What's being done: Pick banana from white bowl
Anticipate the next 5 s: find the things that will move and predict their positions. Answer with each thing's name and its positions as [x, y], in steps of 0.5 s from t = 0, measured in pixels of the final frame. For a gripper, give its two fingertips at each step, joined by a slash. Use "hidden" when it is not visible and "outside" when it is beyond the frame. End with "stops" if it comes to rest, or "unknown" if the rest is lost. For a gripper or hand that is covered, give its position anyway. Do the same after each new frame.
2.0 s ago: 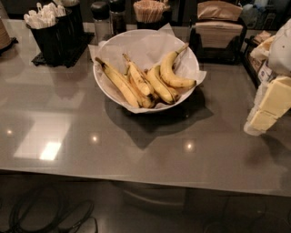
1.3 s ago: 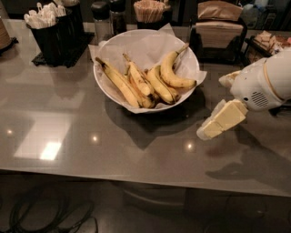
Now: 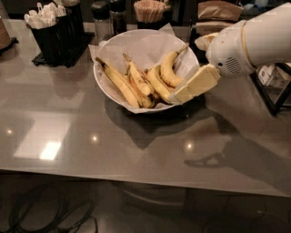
cream two-finger gripper: [173, 100]/[196, 42] [172, 101]/[198, 44] [162, 97]/[191, 41] [163, 93]/[188, 44] [161, 90]/[185, 42] [159, 86]/[181, 41] [160, 81]/[176, 47] [166, 84]/[180, 49] [169, 83]/[181, 51] [169, 81]/[180, 54] [170, 79]/[179, 56]

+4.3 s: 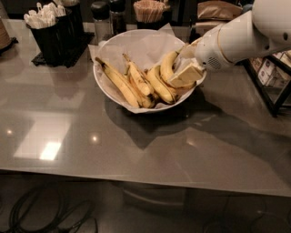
cream two-finger gripper: [169, 82]/[180, 53] [169, 80]/[179, 55] [177, 83]/[187, 61] [179, 88]/[191, 64] [178, 83]/[190, 60] [173, 82]/[185, 58] [170, 86]/[181, 64] [171, 86]/[180, 67] [173, 85]/[178, 73] stops

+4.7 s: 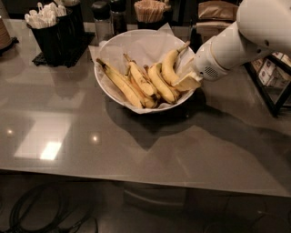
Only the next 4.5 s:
curved yellow banana: [175, 69] [175, 70] [175, 70] [175, 70] [175, 70] [183, 62] [197, 48] [200, 48] [211, 65] [226, 85]
cream two-finger gripper: [174, 85]/[179, 74] [175, 86]/[179, 74] [175, 86]/[179, 75] [175, 86]/[179, 75] [175, 86]/[179, 75] [183, 73]/[189, 62] [190, 53]/[200, 39] [196, 51]/[208, 37] [208, 65]/[219, 52] [223, 81]/[234, 69]

